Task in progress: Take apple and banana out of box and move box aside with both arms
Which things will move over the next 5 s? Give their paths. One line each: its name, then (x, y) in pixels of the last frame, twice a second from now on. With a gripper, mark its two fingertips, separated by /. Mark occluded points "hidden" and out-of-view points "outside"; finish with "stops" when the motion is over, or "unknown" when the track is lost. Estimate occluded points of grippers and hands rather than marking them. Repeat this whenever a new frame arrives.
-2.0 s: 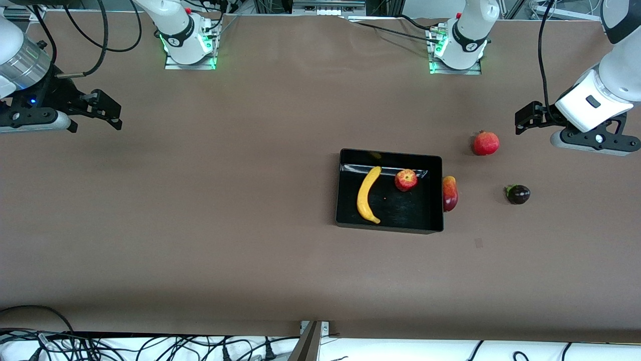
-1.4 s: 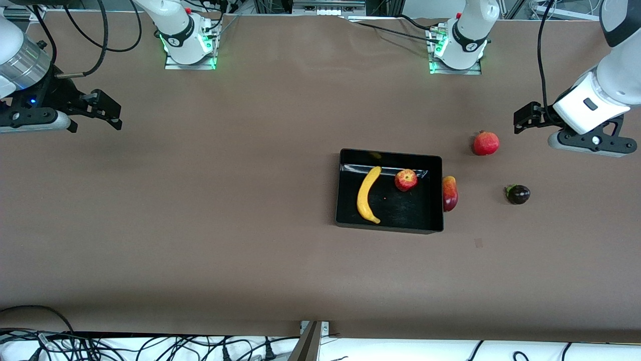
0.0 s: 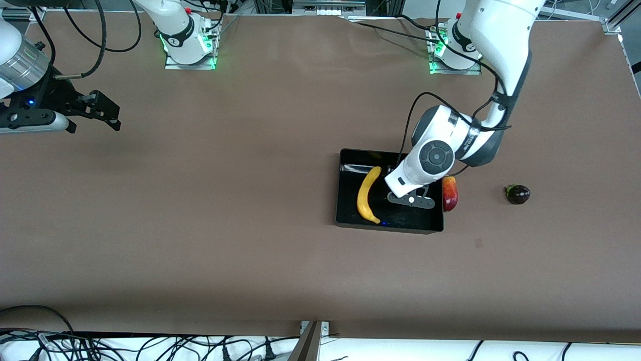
robot's left gripper: (391, 177)/(417, 181) (394, 177)/(420, 182) (398, 179)/(417, 182) (431, 167)/(452, 171) (463, 158)/(483, 164) (456, 152)/(474, 159) (454, 155)/(479, 164) (436, 169)/(465, 177) (364, 185)/(391, 190) (356, 187)/(382, 191) (365, 190)/(375, 191)
robot's right gripper: (81, 132)/(121, 130) (85, 140)/(124, 137) (87, 141)/(127, 138) stops

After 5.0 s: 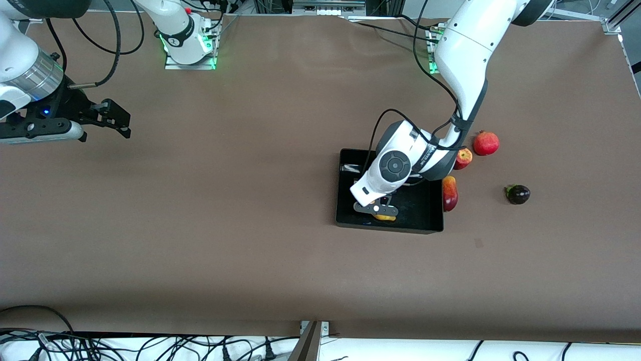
yellow banana: (376, 196) (401, 195) (454, 194) (483, 203) (481, 209) stops
black rectangular box: (390, 191) (390, 191) (390, 191) (390, 191) (390, 191) (390, 191) (390, 191) (389, 191) (374, 194) (291, 209) (209, 213)
robot's left gripper: (364, 190)/(375, 191) (391, 191)/(401, 191) (449, 192)/(460, 194) (479, 200)/(489, 203) (472, 200)/(491, 210) (488, 184)/(519, 197) (505, 157)/(543, 161) (523, 128)/(562, 128) stops
robot's right gripper: (91, 141)/(130, 137) (91, 141)/(130, 137) (95, 143)/(134, 140) (142, 145)/(179, 137) (212, 155)/(245, 150) (297, 164)/(327, 165) (328, 168)/(354, 168) (335, 174)/(345, 174) (323, 181)/(324, 181) (242, 201)/(244, 200) (157, 204)/(158, 204)

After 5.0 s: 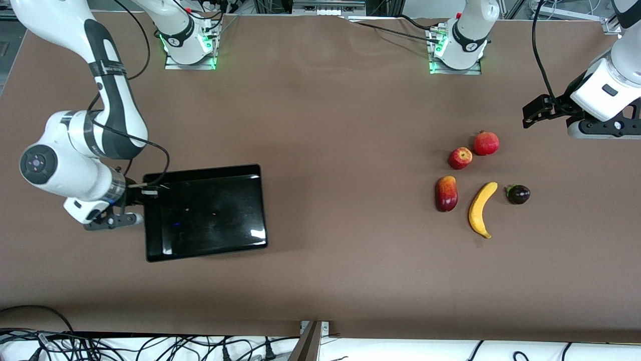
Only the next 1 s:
black rectangular box: (204, 213) (196, 193) (197, 192)
robot's right gripper: (155, 203)/(156, 203) (151, 187)/(152, 187) (143, 190)/(156, 187)

